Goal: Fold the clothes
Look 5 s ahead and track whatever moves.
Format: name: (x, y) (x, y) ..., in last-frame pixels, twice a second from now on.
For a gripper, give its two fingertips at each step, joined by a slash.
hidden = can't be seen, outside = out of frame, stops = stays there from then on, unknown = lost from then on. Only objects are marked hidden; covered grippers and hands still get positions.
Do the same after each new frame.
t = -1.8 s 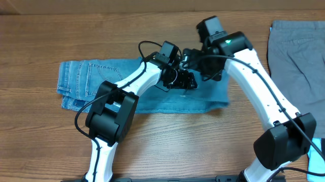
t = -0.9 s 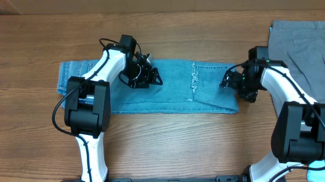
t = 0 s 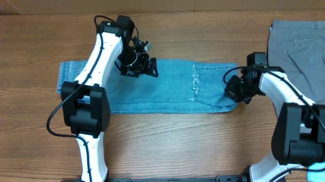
blue jeans: (146, 86) (143, 86) (136, 87) (133, 87) stops
robot's left gripper: (138, 76)/(157, 76) (115, 74)/(133, 67) (110, 76)/(129, 68) (110, 77)/(128, 69) (161, 78)/(161, 78) (171, 81)/(171, 81) (155, 84)/(155, 84) (153, 76)/(153, 76) (164, 96)/(165, 96) (155, 105)/(155, 105) (104, 65)/(129, 62)
robot's right gripper: (227, 95)/(227, 95) (215, 90)/(215, 90) (181, 93)/(182, 93) (158, 86)/(180, 92) (209, 71)/(210, 72) (192, 96)/(192, 97) (194, 104)/(194, 104) (195, 75)/(199, 78) (193, 73)/(197, 76) (198, 81)/(200, 82) (206, 61)/(227, 73)

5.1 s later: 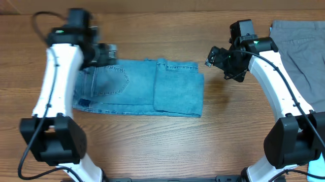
blue jeans: (133, 87) (133, 87) (139, 87) (148, 88) (160, 89) (172, 91) (180, 92) (188, 92) (196, 92) (199, 91) (201, 90)
robot's left gripper: (88, 66)/(113, 61) (50, 82)/(72, 73) (74, 88)/(83, 84) (81, 77)/(81, 77) (142, 64)/(143, 64) (169, 71)/(170, 71) (191, 72)/(191, 72) (200, 71)/(201, 72) (210, 76)/(212, 77) (221, 77)/(226, 81) (206, 72)/(214, 76)
robot's right gripper: (207, 64)/(228, 75) (208, 67)/(230, 76) (208, 66)/(230, 76) (204, 76)/(225, 85) (196, 88)/(215, 96) (197, 87)/(216, 96) (195, 84)/(213, 94) (201, 83)/(217, 94) (216, 72)/(231, 84) (231, 67)/(245, 83) (244, 61)/(259, 78)

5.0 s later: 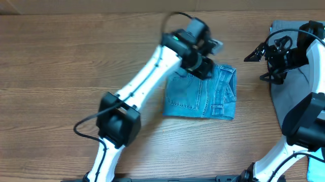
robot's left gripper: (206, 72)/(214, 76) (174, 62)/(174, 62) (179, 72)/(179, 72) (183, 47)/(186, 48) (205, 59)/(206, 59) (210, 70)/(211, 70) (191, 64)/(197, 65) (129, 52)/(150, 49) (140, 78)/(159, 76) (156, 86)/(172, 84) (170, 85)/(180, 85)
robot's right gripper: (244, 61)/(259, 78) (203, 74)/(205, 75) (214, 98)/(214, 98) (215, 90)/(218, 92) (207, 106)/(207, 106) (216, 112)/(216, 112) (217, 112)/(217, 112) (220, 88)/(234, 105) (235, 84)/(247, 103) stops

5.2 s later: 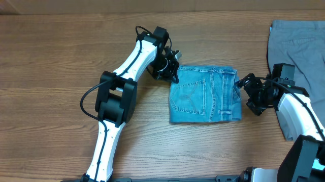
blue jeans: (205, 94) (146, 56) (75, 51) (60, 51) (69, 38) (62, 41) stops
robot's left gripper: (176, 82)/(178, 82) (126, 53)/(126, 53) (36, 76)/(36, 76) (51, 73)/(51, 70) (60, 65)/(60, 62) (46, 79)/(52, 58) (33, 66)/(41, 42) (72, 42)/(94, 26) (88, 40)/(114, 31) stops
robot's right gripper: (235, 84)/(247, 103) (235, 84)/(247, 103) (235, 84)/(247, 103) (235, 84)/(247, 103) (235, 84)/(247, 103) (235, 84)/(247, 103) (236, 83)/(246, 102) (231, 83)/(239, 102) (237, 95)/(251, 109) (238, 97)/(252, 113) (246, 96)/(269, 101)

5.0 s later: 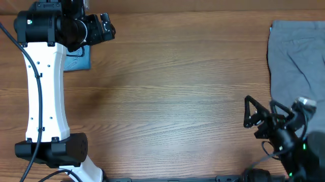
robot's left gripper: (87, 40)/(114, 31) (87, 40)/(114, 31) (87, 40)/(114, 31) (87, 40)/(114, 31) (87, 40)/(114, 31) (87, 40)/(114, 31) (86, 44)/(113, 35) (74, 83)/(105, 79) (80, 99)/(109, 99) (84, 108)/(111, 107) (83, 108)/(111, 107)
robot's right gripper: (246, 97)/(270, 101) (242, 100)/(269, 97) (241, 100)/(269, 94) (240, 100)/(268, 95) (233, 102)/(257, 99) (231, 103)/(254, 102) stops

